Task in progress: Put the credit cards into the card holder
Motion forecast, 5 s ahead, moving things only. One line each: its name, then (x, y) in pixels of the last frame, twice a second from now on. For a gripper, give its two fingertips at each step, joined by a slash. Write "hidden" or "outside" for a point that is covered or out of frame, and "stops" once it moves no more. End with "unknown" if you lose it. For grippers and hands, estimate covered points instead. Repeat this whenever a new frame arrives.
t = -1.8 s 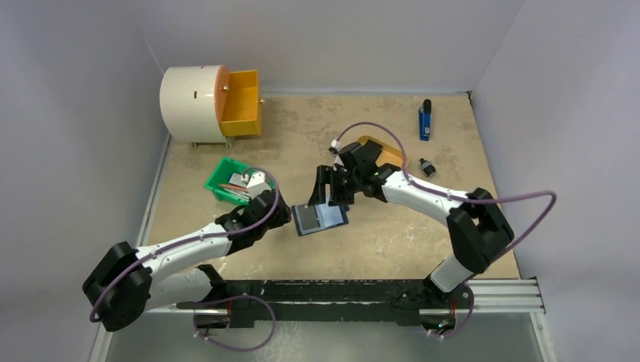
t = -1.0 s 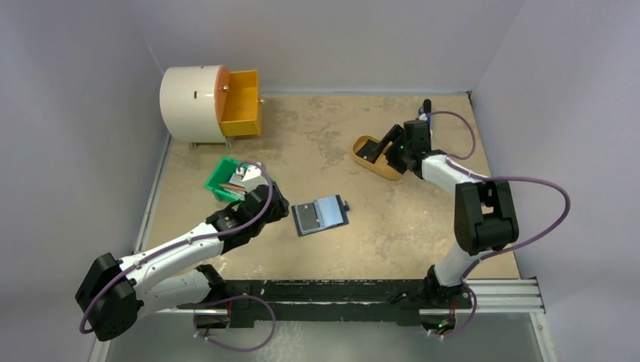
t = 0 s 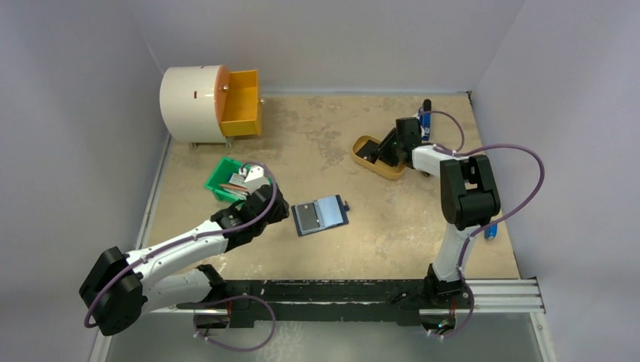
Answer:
black credit card: (370, 151) (370, 151) (370, 151) (370, 151) (371, 151) (373, 150) (376, 145) (377, 133) (379, 122) (370, 149) (361, 179)
robot's left gripper: (277, 207)/(287, 204) (278, 207)/(287, 204) (278, 207)/(287, 204) (279, 207)/(287, 204) (280, 207)/(288, 204) (280, 207)/(288, 204) (280, 207)/(289, 204) (280, 207)/(288, 204) (280, 204)/(288, 201) (296, 209)/(306, 207) (294, 214)/(304, 212)
robot's right gripper: (374, 151)/(380, 157) (376, 151)/(379, 154) (378, 152)/(382, 157) (377, 153)/(381, 157) (379, 154)/(381, 156) (382, 154)/(383, 155) (383, 152)/(383, 152) (383, 136)/(383, 136) (385, 121)/(385, 121) (356, 175)/(356, 175) (353, 200)/(353, 200)

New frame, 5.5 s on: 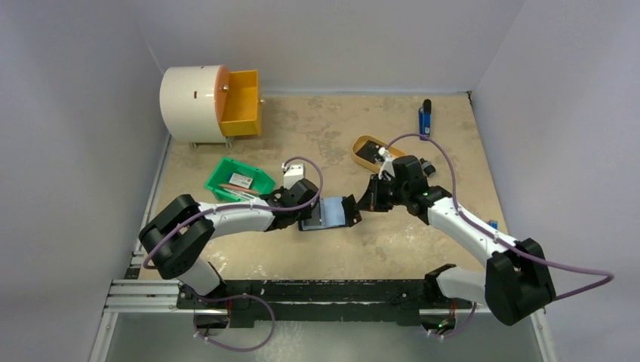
black credit card: (351, 210) (368, 203) (372, 206) (372, 206) (357, 212) (349, 219) (345, 220) (341, 220) (332, 218) stops
robot's left gripper: (298, 209)/(307, 209) (318, 194)/(333, 195) (325, 205)/(341, 208) (326, 206)/(335, 208) (325, 207)/(328, 207) (324, 204)/(327, 204) (323, 205)/(326, 205) (323, 203)/(326, 204) (317, 195)/(321, 195) (312, 200)/(316, 200) (304, 208)/(307, 209)
robot's right gripper: (356, 206)/(356, 206) (373, 201)/(373, 201) (376, 203)/(376, 203) (376, 203)/(376, 203) (362, 206)/(362, 206) (353, 213)/(353, 213) (349, 214)/(349, 214) (343, 214)/(343, 214) (335, 212)/(335, 212) (330, 212)/(330, 212) (339, 209)/(339, 209)

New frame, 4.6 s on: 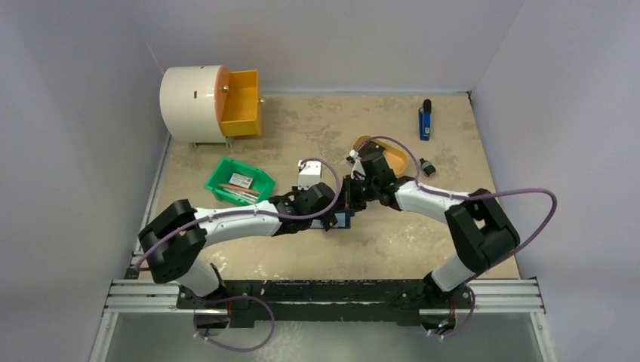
robot's left gripper: (312, 203)/(315, 203) (304, 208)/(307, 208) (302, 209)/(305, 209) (298, 208)/(300, 208) (295, 209)/(298, 209) (294, 210)/(297, 210) (292, 214)/(295, 214) stops

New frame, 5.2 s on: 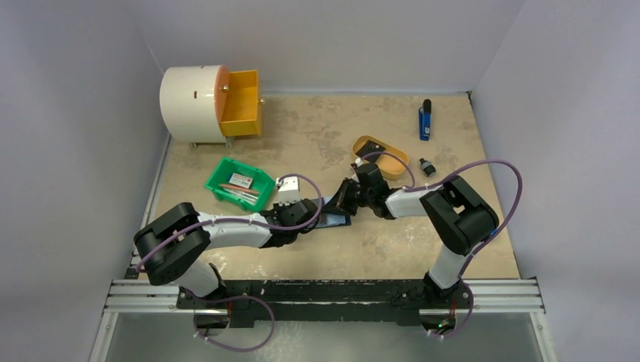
robot's left gripper: (295, 217)/(297, 217) (296, 217)/(298, 216) (296, 217)/(298, 216) (292, 214)/(293, 213) (288, 208)/(290, 208) (291, 209)/(293, 209) (295, 209)/(297, 209) (297, 208)/(298, 207) (290, 203)/(296, 201) (269, 194)/(285, 189) (266, 194)/(283, 190)
robot's right gripper: (322, 210)/(322, 210) (320, 210)/(325, 213) (315, 210)/(320, 212) (316, 211)/(325, 214) (313, 201)/(322, 203) (314, 203)/(324, 205) (313, 201)/(322, 203) (312, 202)/(320, 203) (322, 191)/(332, 193) (370, 153)/(384, 162) (378, 151)/(390, 162)

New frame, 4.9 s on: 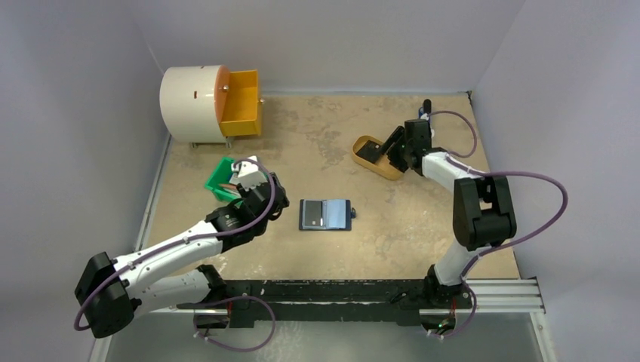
black credit card: (370, 151) (370, 151) (370, 151) (370, 151) (371, 151) (372, 149) (370, 136) (367, 135) (360, 174) (355, 216) (359, 216)
robot's left gripper: (266, 194)/(283, 189) (268, 196)/(284, 192) (269, 196)/(283, 192) (270, 196)/(284, 192) (270, 197)/(284, 193) (270, 197)/(284, 193) (270, 197)/(283, 193) (270, 196)/(284, 192) (299, 199)/(314, 197) (312, 204)/(326, 203) (329, 208)/(342, 209)
robot's right gripper: (378, 151)/(390, 161) (376, 151)/(385, 160) (376, 152)/(380, 157) (379, 153)/(381, 155) (381, 150)/(382, 151) (380, 148)/(380, 148) (378, 132)/(378, 132) (372, 132)/(372, 132) (365, 182)/(365, 182) (358, 211)/(358, 211) (364, 210)/(364, 210)

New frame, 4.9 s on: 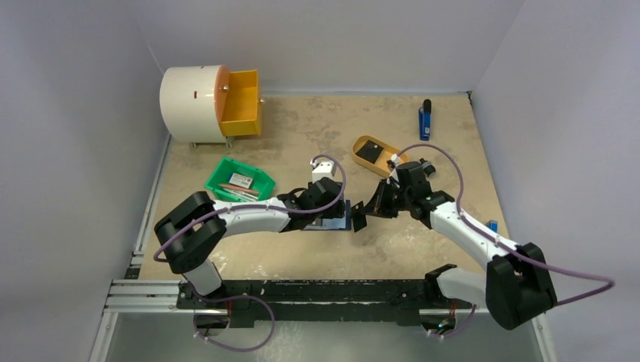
black credit card: (358, 216) (362, 214) (359, 217) (353, 224) (348, 225) (343, 222) (336, 220) (331, 218) (329, 217) (327, 215) (326, 211)
robot's left gripper: (330, 206)/(344, 207) (329, 212)/(338, 213) (330, 212)/(332, 212) (330, 211)/(332, 212) (329, 211)/(331, 211) (325, 204)/(331, 205) (315, 202)/(321, 202) (313, 204)/(318, 204) (302, 210)/(304, 210) (289, 213)/(291, 213) (290, 216)/(292, 215)
robot's right gripper: (362, 211)/(362, 211) (367, 209)/(367, 209) (363, 209)/(363, 209) (356, 217)/(356, 217) (351, 219)/(351, 219) (346, 217)/(346, 217) (338, 216)/(338, 216) (334, 212)/(334, 212) (332, 212)/(332, 212) stops

